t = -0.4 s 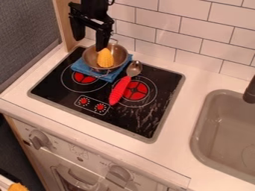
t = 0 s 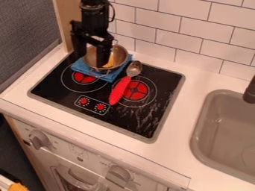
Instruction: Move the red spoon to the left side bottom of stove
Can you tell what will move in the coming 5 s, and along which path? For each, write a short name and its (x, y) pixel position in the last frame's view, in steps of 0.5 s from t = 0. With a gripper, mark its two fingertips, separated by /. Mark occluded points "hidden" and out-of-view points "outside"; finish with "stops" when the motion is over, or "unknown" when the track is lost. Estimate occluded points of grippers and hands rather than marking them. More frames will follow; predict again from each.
red-handled metal spoon: (126, 83) (126, 83) (126, 83) (125, 82) (124, 79) (123, 76) (96, 70) (62, 63) (55, 66) (54, 71) (54, 75)
black robot gripper: (80, 56)/(102, 66) (91, 67)/(113, 78) (102, 79)/(125, 90) (110, 87)/(134, 99) (110, 84)/(128, 93) (110, 80)/(123, 87) (82, 74)/(95, 81) (49, 67)/(61, 74) (40, 66)/(56, 74) (39, 66)/(57, 76) (37, 66)/(58, 77)

